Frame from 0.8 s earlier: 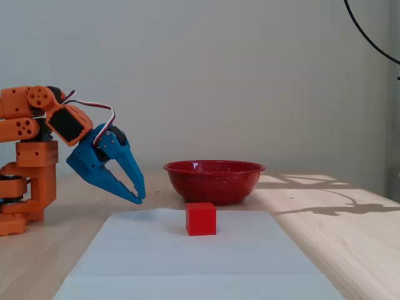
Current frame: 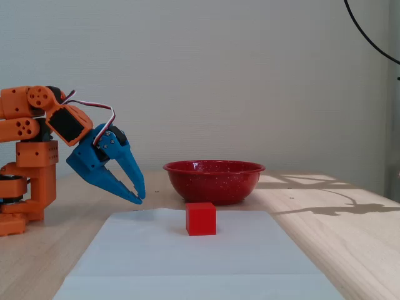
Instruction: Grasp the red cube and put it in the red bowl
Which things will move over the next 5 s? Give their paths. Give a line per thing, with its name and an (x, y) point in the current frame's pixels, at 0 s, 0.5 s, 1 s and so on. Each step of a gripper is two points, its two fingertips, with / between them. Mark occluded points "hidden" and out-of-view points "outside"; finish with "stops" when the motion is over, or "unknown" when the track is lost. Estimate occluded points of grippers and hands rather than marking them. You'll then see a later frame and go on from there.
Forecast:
red cube: (201, 219) (201, 219) (201, 219) (201, 219) (201, 219) (201, 219) (201, 219) (201, 219) (200, 219) (193, 219) (205, 168)
blue gripper: (141, 203)/(144, 198) (130, 217)/(134, 211) (128, 177)/(133, 172) (142, 164)/(154, 160) (152, 169)/(208, 154) (159, 191)/(239, 168) (165, 216)/(252, 188) (170, 233)/(256, 202) (170, 233)/(229, 225) (178, 232)/(210, 231) (190, 181)/(222, 179)

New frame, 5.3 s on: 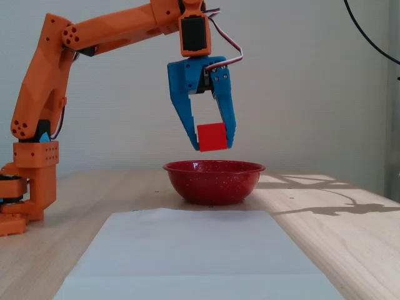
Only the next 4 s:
red cube: (212, 137) (209, 119) (203, 118) hidden hidden hidden hidden hidden hidden
blue gripper: (198, 150)/(229, 148) (198, 132)/(225, 126) (194, 130)/(216, 122) (194, 163)/(227, 145) (186, 154)/(212, 138) (176, 134)/(190, 124) (167, 128)/(172, 123) (164, 177)/(167, 172) (144, 201)/(147, 196)

